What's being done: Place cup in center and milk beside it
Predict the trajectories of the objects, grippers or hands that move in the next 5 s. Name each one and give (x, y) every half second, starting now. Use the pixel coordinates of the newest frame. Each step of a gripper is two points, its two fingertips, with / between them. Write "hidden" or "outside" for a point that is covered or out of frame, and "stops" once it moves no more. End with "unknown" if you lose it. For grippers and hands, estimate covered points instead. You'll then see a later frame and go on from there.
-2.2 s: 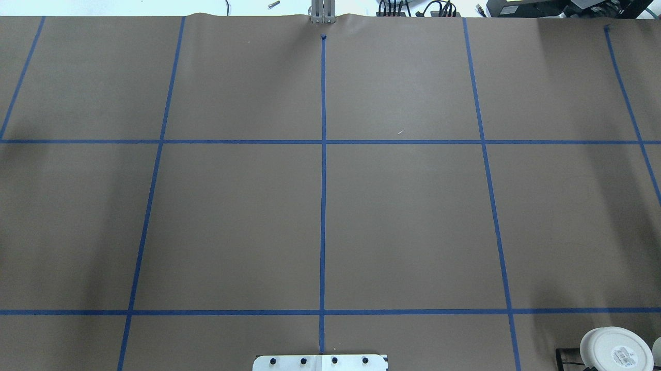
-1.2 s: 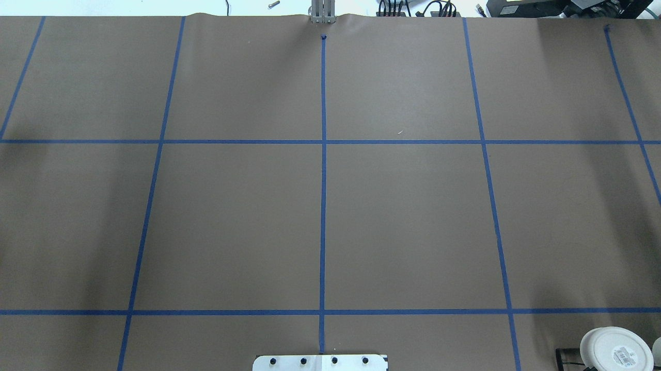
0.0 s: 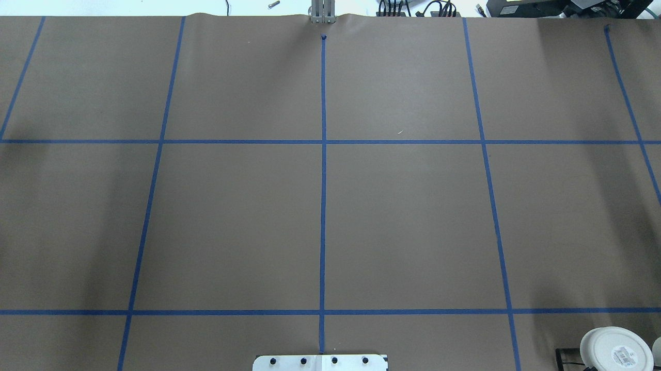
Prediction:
white mug: hidden hidden hidden hidden hidden hidden hidden hidden (497, 48) (434, 69) (371, 107)
right gripper: outside outside outside outside outside outside outside outside (518, 43)/(525, 48) (453, 66)/(459, 70) (384, 104)/(390, 108)

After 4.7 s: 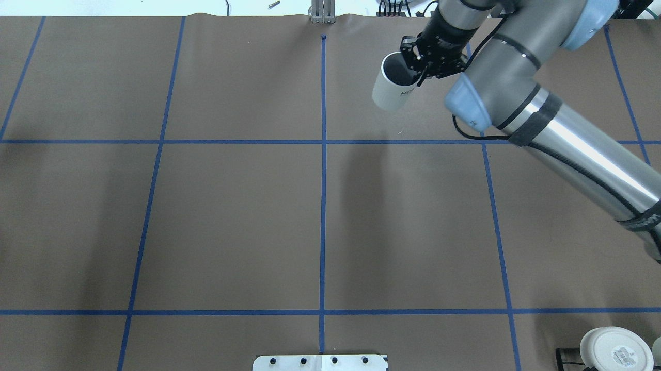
white mug: (396, 81) (359, 119) (343, 135) stops
right gripper: (412, 79)/(418, 83) (371, 115)/(378, 119) (353, 130)/(359, 133) (341, 127)/(365, 134) (370, 109)/(406, 117) (417, 84)/(460, 93) (484, 76)/(527, 81) (511, 78)/(552, 80) (521, 80)/(562, 82) stops

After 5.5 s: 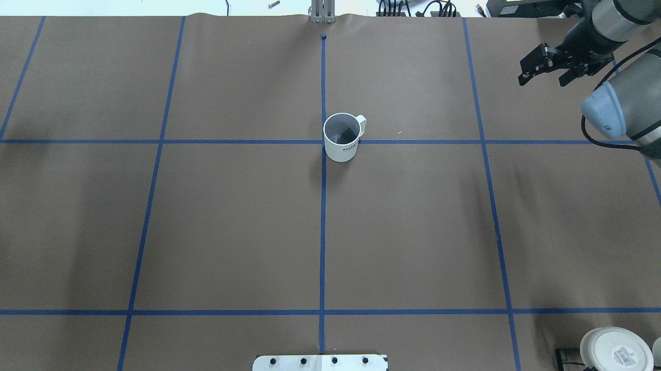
blue and white milk carton: hidden hidden hidden (19, 83) (124, 94) (226, 112) (295, 122) (300, 123) (303, 123) stops
left gripper: outside outside outside outside (145, 66)/(174, 64) (195, 81)/(224, 79) (273, 95)/(301, 92) (261, 92)/(296, 87) (248, 88)/(289, 81) (234, 84)/(282, 74) outside
right gripper: (521, 85)/(562, 86) (521, 86)/(562, 87) (521, 87)/(563, 88) (522, 88)/(563, 89) (522, 89)/(563, 90) (523, 91)/(564, 92) (525, 93)/(565, 95) (527, 94)/(568, 96) (530, 96)/(570, 98) (533, 98)/(573, 99) outside

